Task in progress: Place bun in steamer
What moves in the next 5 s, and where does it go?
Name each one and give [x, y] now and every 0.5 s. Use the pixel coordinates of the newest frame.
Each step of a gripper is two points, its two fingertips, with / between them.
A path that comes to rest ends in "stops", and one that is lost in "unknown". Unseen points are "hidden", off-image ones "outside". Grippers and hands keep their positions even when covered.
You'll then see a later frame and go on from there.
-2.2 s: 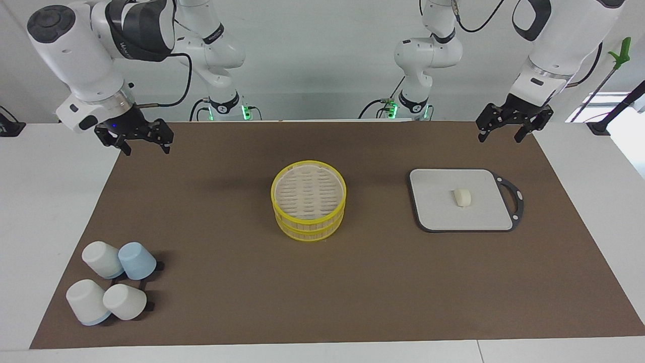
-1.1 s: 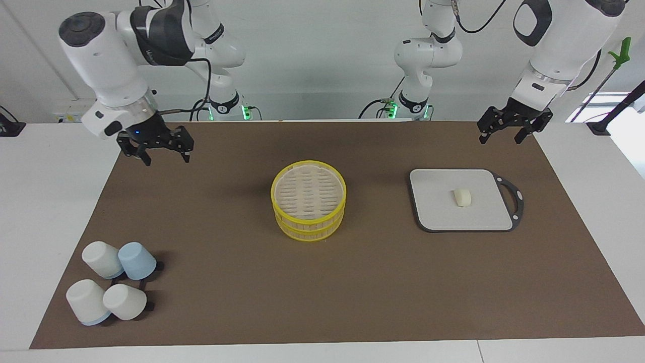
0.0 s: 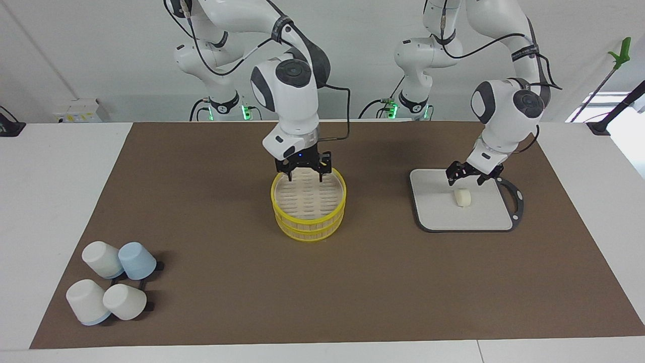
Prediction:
yellow-rimmed steamer lid: [308, 195] [308, 195] [308, 195] [307, 194] [287, 187] [225, 207] [165, 223] [158, 225] [160, 223] [161, 223] [168, 221]
small white bun: [463, 198] [463, 198] [463, 198] [463, 198] [465, 198] [461, 196] [415, 186] [343, 183] [319, 202] [312, 203] [310, 202]
robot's left gripper: [452, 185]/[478, 184] [458, 193]/[484, 191] [454, 195]/[479, 193] [451, 198]/[475, 196] [457, 199]/[466, 198] [459, 195]/[468, 194] [399, 184]/[409, 182] [334, 184]/[343, 181] [309, 205]/[318, 201] [300, 205]/[314, 200] [305, 204]/[331, 195]
robot's right gripper: [292, 180]/[320, 181] [327, 189]/[352, 191] [332, 191]/[355, 193] [342, 193]/[345, 193] [330, 185]/[333, 185] [261, 205]/[264, 205] [207, 216]/[210, 216] stops

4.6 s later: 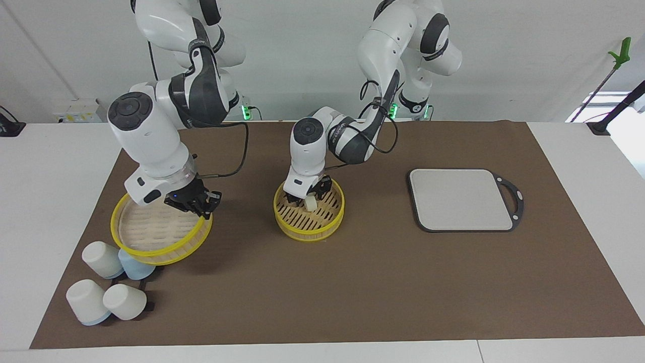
yellow-rimmed steamer lid: [161, 223] [170, 221] [223, 209] [282, 199] [309, 194] stops
robot's left gripper: [297, 205]/[317, 199] [322, 200]/[348, 189] [425, 177]/[451, 164] [466, 140]/[495, 134] [472, 133]/[502, 130] [477, 136]/[507, 133] [474, 137]/[505, 135] [478, 137]/[510, 135] stops
robot's right gripper: [204, 217]/[207, 217] [206, 215]/[209, 215] [258, 211]/[260, 211] [326, 200]/[328, 200] [344, 200]/[347, 200] [343, 203]/[346, 204] [342, 204]/[344, 205] [343, 203]/[346, 203] [343, 201]/[345, 202] [337, 199]/[352, 201] [270, 196]/[304, 196]

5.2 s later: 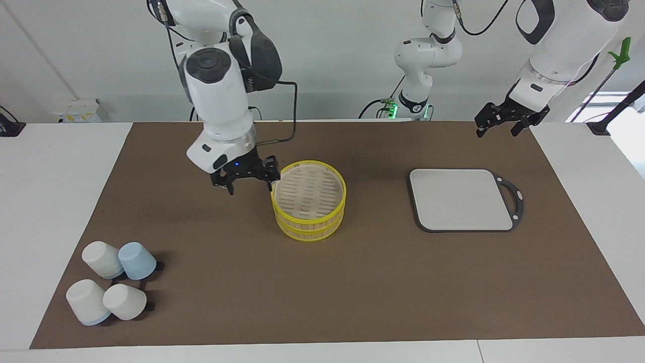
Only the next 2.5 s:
robot's right gripper: [233, 193]/[268, 190] [149, 179]/[186, 176] [143, 168]/[178, 166] [139, 164]/[175, 162] stops

